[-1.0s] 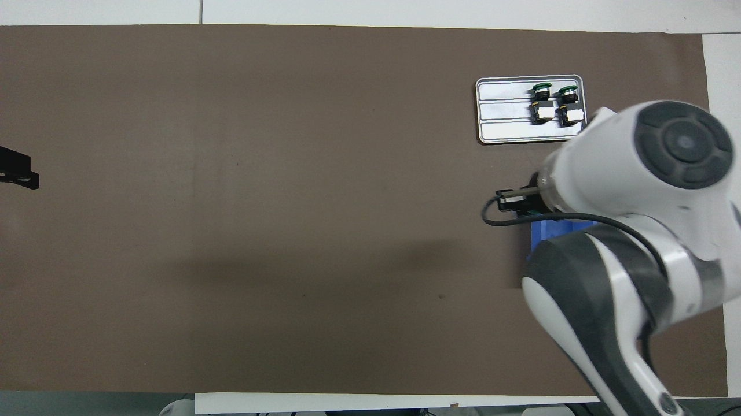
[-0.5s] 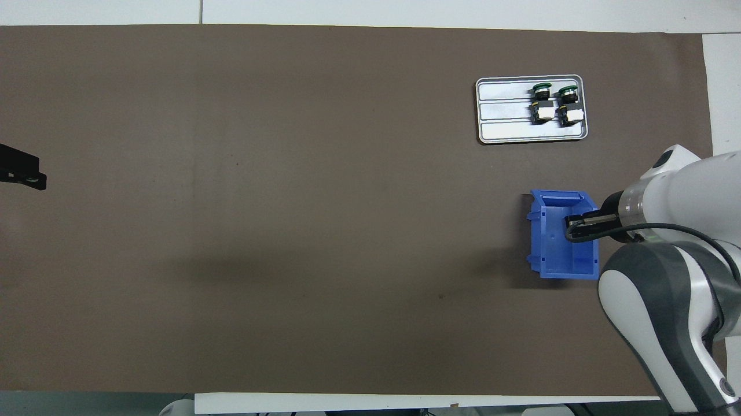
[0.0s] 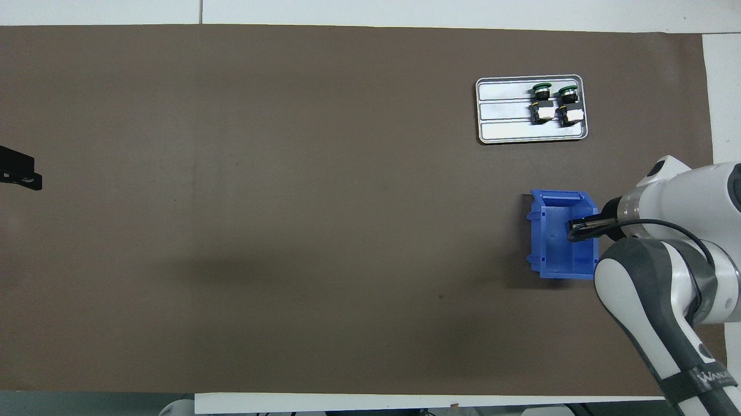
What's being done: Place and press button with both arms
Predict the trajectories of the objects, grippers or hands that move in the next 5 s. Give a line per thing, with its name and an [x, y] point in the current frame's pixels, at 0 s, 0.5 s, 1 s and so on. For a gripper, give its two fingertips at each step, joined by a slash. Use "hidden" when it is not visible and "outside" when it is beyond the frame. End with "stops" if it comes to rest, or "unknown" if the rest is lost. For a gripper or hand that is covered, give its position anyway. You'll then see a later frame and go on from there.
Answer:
robot's right gripper: [588, 228]/[571, 230] [577, 229]/[561, 231] [564, 231]/[549, 233] [563, 232]/[548, 234] [565, 232]/[548, 234] [574, 228]/[547, 233] [621, 196]/[572, 203] [729, 166]/[664, 172] [735, 157]/[667, 164] stops

